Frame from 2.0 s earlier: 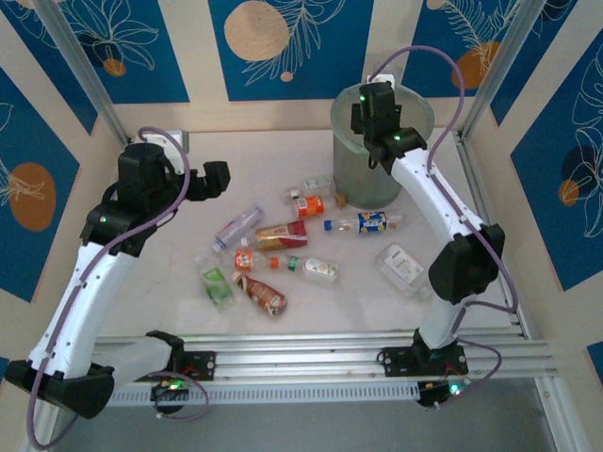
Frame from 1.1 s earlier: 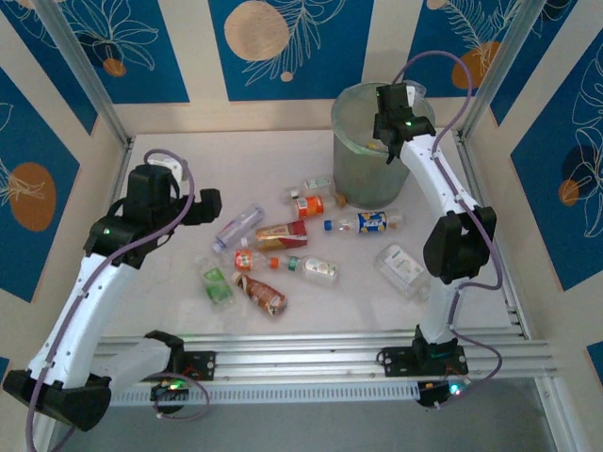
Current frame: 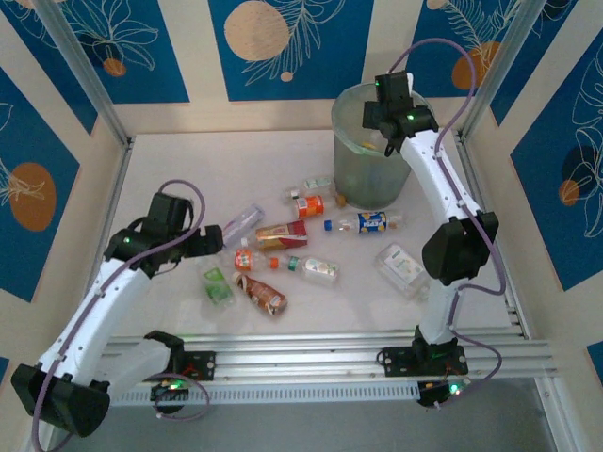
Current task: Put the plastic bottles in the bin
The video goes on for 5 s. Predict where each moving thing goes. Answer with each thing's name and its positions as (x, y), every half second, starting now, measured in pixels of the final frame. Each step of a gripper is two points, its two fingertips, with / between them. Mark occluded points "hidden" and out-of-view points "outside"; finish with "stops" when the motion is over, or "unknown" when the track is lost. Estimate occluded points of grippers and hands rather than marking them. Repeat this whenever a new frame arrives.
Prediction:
green-label bottle: (215, 282) (214, 283) (212, 285) (208, 275) (198, 244) (237, 189) (286, 152) (306, 153) (312, 153) (347, 116) (361, 106)
robot's left gripper: (177, 243)/(214, 238) (191, 283)/(223, 271) (195, 287)/(224, 275) (199, 290)/(219, 281) (189, 257)/(205, 251) (223, 198)/(238, 195) (284, 154)/(296, 160) (307, 151)/(317, 162) (302, 149)/(321, 170) (270, 143)/(299, 165) (237, 158)/(272, 173)
robot's right gripper: (377, 113)/(412, 114) (369, 101)/(410, 102) (358, 127)/(399, 127) (344, 135)/(385, 133) (337, 148)/(376, 149) (323, 156)/(359, 155) (302, 142)/(328, 143) (291, 129)/(310, 128) (299, 127)/(309, 127) (341, 88)/(354, 88) (365, 64)/(379, 66)

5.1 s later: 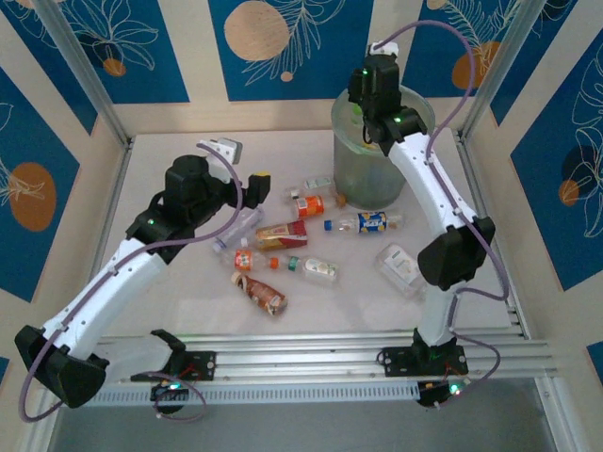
green-label bottle: (363, 105) (368, 122) (367, 137) hidden hidden hidden hidden hidden hidden hidden hidden
pale purple bottle: (238, 228) (238, 228) (238, 228) (238, 228) (238, 228) (236, 228) (230, 226) (230, 218) (245, 200) (261, 190) (276, 190)
robot's left gripper: (229, 162)/(266, 175) (221, 176)/(258, 184) (225, 181)/(261, 187) (222, 191)/(256, 196) (225, 207)/(252, 212) (228, 219)/(251, 225) (216, 220)/(238, 224) (218, 221)/(234, 224) (225, 182)/(241, 184) (271, 186)/(283, 193) (285, 187)/(293, 199)
robot's right gripper: (362, 73)/(375, 75) (369, 106)/(379, 111) (355, 121)/(372, 129) (353, 108)/(381, 118) (362, 114)/(398, 124) (365, 134)/(403, 143) (359, 139)/(398, 146) (356, 141)/(395, 148) (329, 153)/(362, 158) (286, 166)/(312, 167) (272, 171)/(293, 170)

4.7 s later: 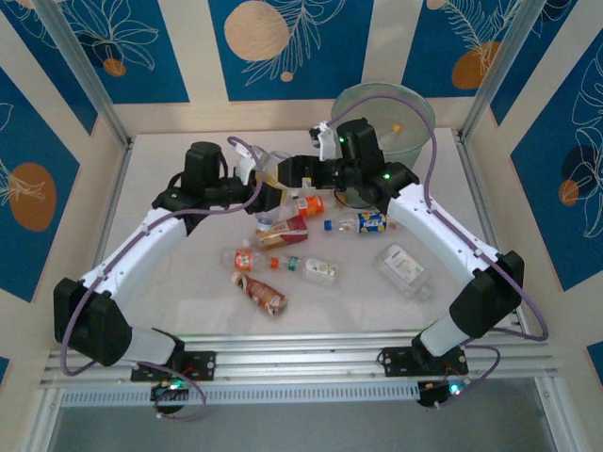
pale purple bottle: (272, 188) (279, 191) (281, 190) (293, 169) (354, 86) (368, 89) (375, 110) (375, 131) (373, 146) hidden hidden
robot's left gripper: (278, 183)/(287, 193) (286, 188)/(294, 199) (284, 180)/(297, 198) (262, 167)/(285, 190) (240, 177)/(270, 193) (235, 181)/(266, 196) (232, 187)/(264, 201) (227, 195)/(259, 202) (215, 213)/(249, 212) (210, 263)/(240, 250) (230, 292)/(261, 278)
robot's right gripper: (277, 172)/(300, 172) (271, 171)/(289, 169) (272, 168)/(283, 167) (290, 133)/(306, 130) (354, 62)/(378, 60) (363, 68)/(383, 68) (369, 83)/(386, 89) (376, 102)/(398, 118) (381, 93)/(411, 110) (369, 104)/(405, 114) (349, 142)/(387, 145)

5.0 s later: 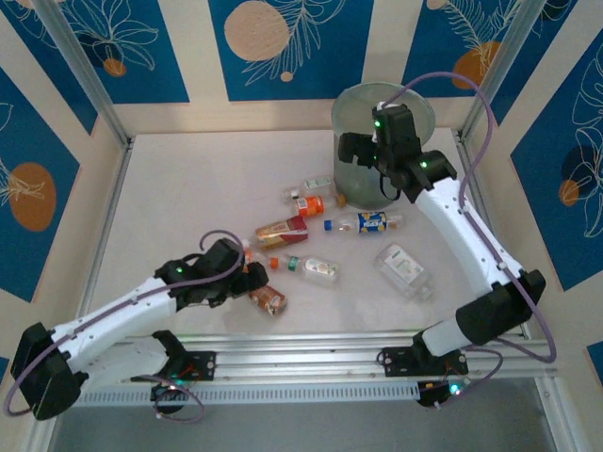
brown-label bottle: (261, 294) (262, 293) (263, 293) (263, 291) (261, 287) (260, 269) (271, 193) (349, 83) (371, 85) (375, 114) (380, 133)
robot's left gripper: (230, 292)/(261, 279) (252, 297)/(285, 283) (251, 302)/(282, 288) (251, 303)/(276, 292) (249, 298)/(268, 288) (246, 274)/(264, 265) (277, 174)/(299, 172) (349, 84)/(369, 92) (364, 90)/(383, 103) (361, 97)/(386, 115) (353, 92)/(382, 112)
robot's right gripper: (349, 142)/(387, 145) (363, 156)/(402, 158) (371, 159)/(409, 160) (371, 159)/(409, 160) (373, 159)/(410, 161) (371, 160)/(408, 163) (385, 159)/(422, 165) (400, 173)/(439, 184) (411, 188)/(449, 202) (412, 202)/(450, 216) (418, 230)/(456, 247)

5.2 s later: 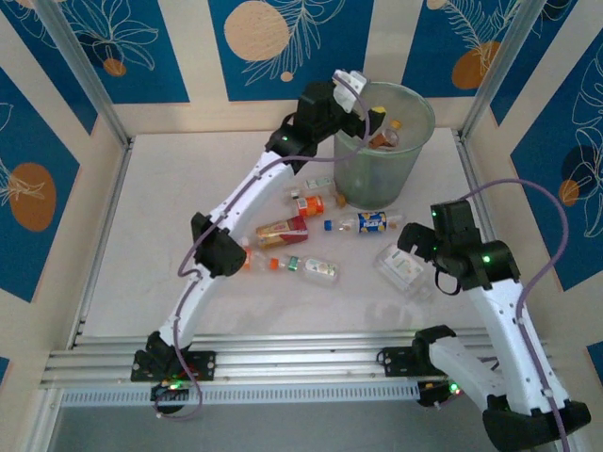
flat clear bottle with white label: (403, 270) (403, 270) (403, 270) (399, 270) (382, 273) (372, 272) (371, 272) (373, 270) (376, 269) (378, 268) (385, 251)
robot's left gripper: (350, 87)/(380, 107) (288, 72)/(328, 90) (252, 168)/(288, 180) (286, 212)/(316, 232) (289, 212)/(318, 233) (290, 212)/(319, 233) (279, 204)/(311, 224) (269, 202)/(303, 219) (266, 202)/(301, 217) (264, 202)/(299, 218) (254, 204)/(290, 216)
robot's right gripper: (410, 238)/(448, 253) (400, 242)/(434, 258) (407, 240)/(434, 261) (402, 245)/(425, 269) (382, 248)/(404, 273) (367, 253)/(393, 274) (365, 289)/(392, 299) (361, 293)/(383, 300) (358, 292)/(377, 298) (362, 296)/(374, 299) (372, 283)/(384, 287)

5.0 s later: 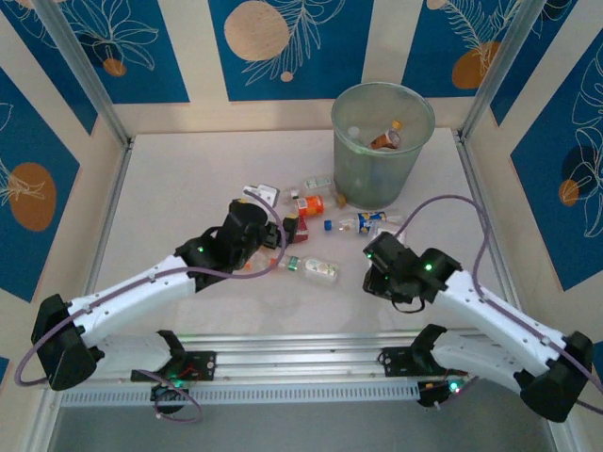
flat clear bottle with white label: (385, 251) (379, 167) (395, 89) (383, 80) (371, 99) (366, 132) hidden hidden (367, 137) stops
robot's left gripper: (254, 204)/(290, 216) (246, 204)/(283, 213) (236, 206)/(273, 214) (232, 208)/(270, 215) (227, 208)/(264, 215) (222, 207)/(260, 213) (207, 223)/(245, 224) (191, 244)/(227, 237) (189, 242)/(224, 233) stops
robot's right gripper: (372, 284)/(384, 288) (367, 210)/(381, 212) (373, 131)/(387, 135) (368, 113)/(381, 117) (356, 126)/(372, 131) (350, 122)/(375, 129) (337, 132)/(371, 134) (315, 229)/(349, 217) (308, 282)/(331, 258) (307, 281)/(327, 255) (307, 280)/(325, 261)

